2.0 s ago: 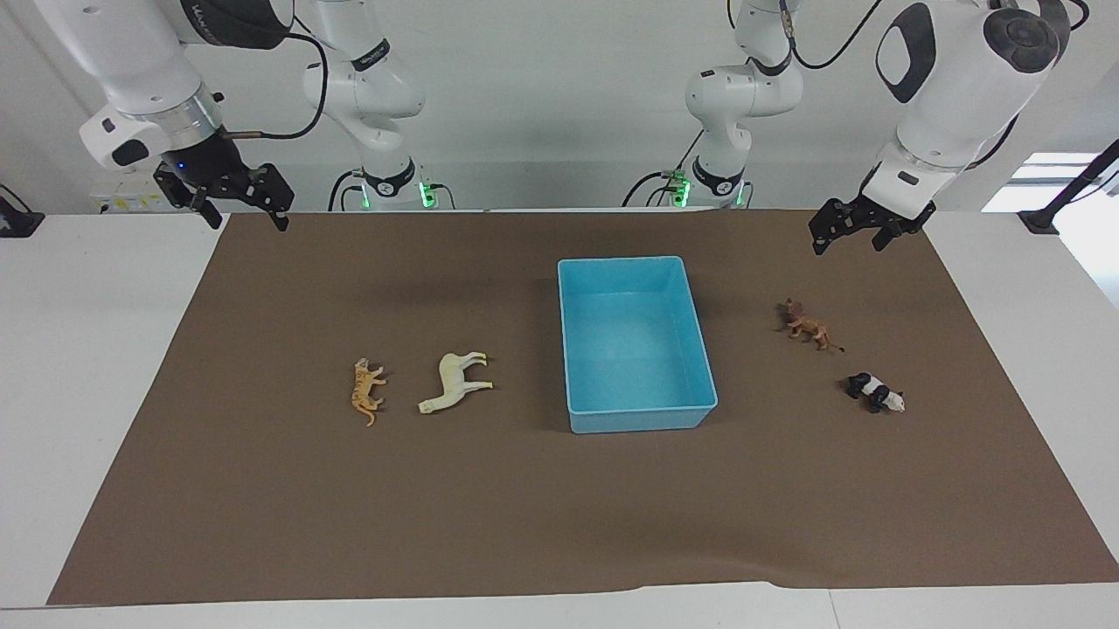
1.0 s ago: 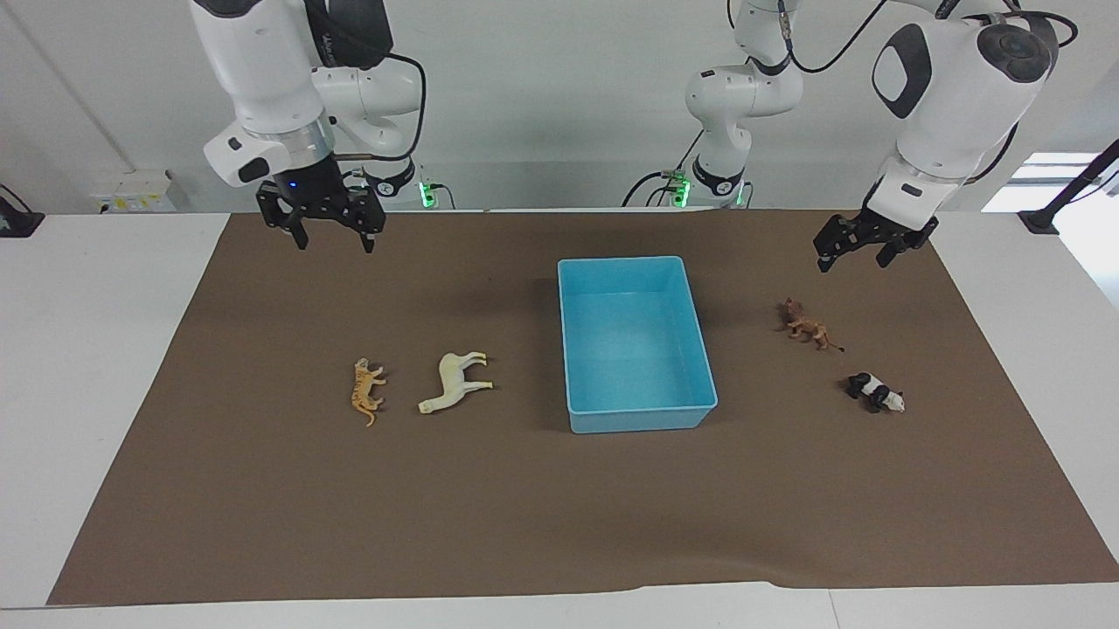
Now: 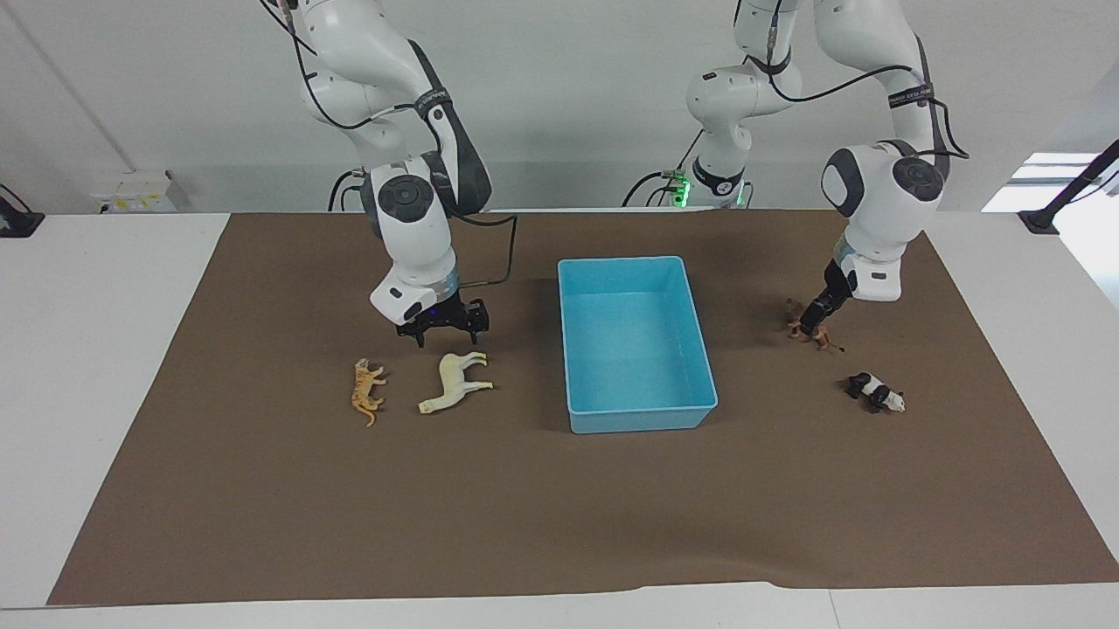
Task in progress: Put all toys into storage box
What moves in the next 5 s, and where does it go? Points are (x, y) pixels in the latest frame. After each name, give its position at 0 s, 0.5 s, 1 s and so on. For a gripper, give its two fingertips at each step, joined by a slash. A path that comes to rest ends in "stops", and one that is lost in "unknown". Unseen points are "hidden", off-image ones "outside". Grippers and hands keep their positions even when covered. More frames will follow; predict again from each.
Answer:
cream toy horse: (456, 381) (456, 381) (456, 381) (456, 382) (454, 381) (452, 379) (495, 356) (606, 340) (631, 341) (632, 333) (631, 330)
brown toy lion: (808, 325) (808, 325) (808, 325) (808, 325) (811, 327) (818, 333) (830, 335) (823, 338) (770, 343) (675, 371) (645, 397)
robot's left gripper: (808, 333)/(834, 308) (804, 340)/(827, 315) (800, 341)/(822, 316) (799, 342)/(822, 318) (797, 343)/(819, 321) (801, 343)/(816, 327) (817, 351)/(834, 335) (819, 357)/(837, 340) (755, 362)/(772, 345) (653, 346)/(678, 329) (738, 365)/(766, 341)
robot's right gripper: (424, 345)/(472, 342) (425, 356)/(472, 353) (427, 363)/(474, 360) (419, 377)/(468, 374) (425, 379)/(467, 377) (439, 381)/(460, 380) (480, 337)/(505, 336) (610, 337)/(633, 338) (587, 328)/(637, 336) (428, 339)/(489, 345) (318, 391)/(372, 395)

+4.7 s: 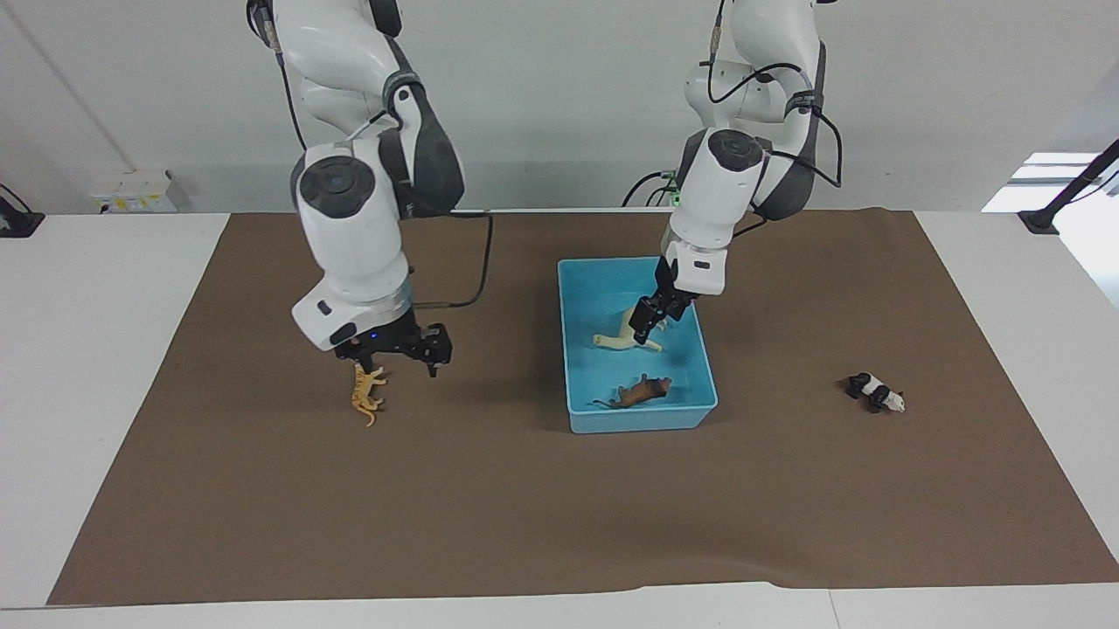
orange toy tiger: (367, 390) (367, 390) (367, 390) (365, 391) (364, 393) (366, 392) (371, 378) (414, 358) (581, 314) (632, 327) (608, 356)
black and white toy panda: (876, 393) (876, 393) (876, 393) (875, 391) (871, 389) (793, 374) (659, 347) (657, 362) stops
robot's left gripper: (641, 343)/(673, 321) (816, 372)/(847, 351) (878, 412)/(911, 394) (868, 413)/(899, 396) (871, 409)/(890, 398) (785, 396)/(801, 379) (658, 372)/(674, 352) (718, 360)/(743, 329) (825, 275)/(868, 257) (822, 259)/(874, 250) (824, 258)/(877, 251)
robot's right gripper: (372, 368)/(432, 371) (325, 388)/(376, 392) (335, 387)/(384, 388) (340, 396)/(388, 396) (351, 398)/(379, 399) (356, 397)/(385, 397) (356, 376)/(389, 376) (401, 354)/(434, 356) (577, 311)/(608, 314) (617, 332)/(650, 337) (563, 328)/(617, 340)

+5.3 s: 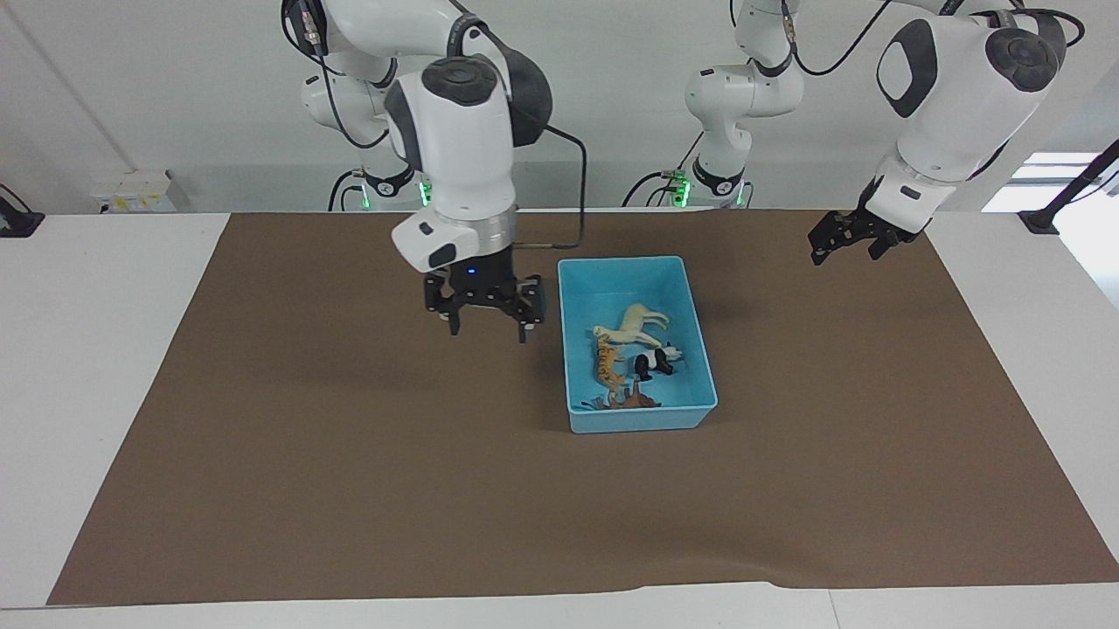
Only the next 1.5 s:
robot's right gripper: (454, 332)/(516, 340) (261, 333)/(332, 334) (194, 236)/(262, 242) (204, 220)/(265, 223)

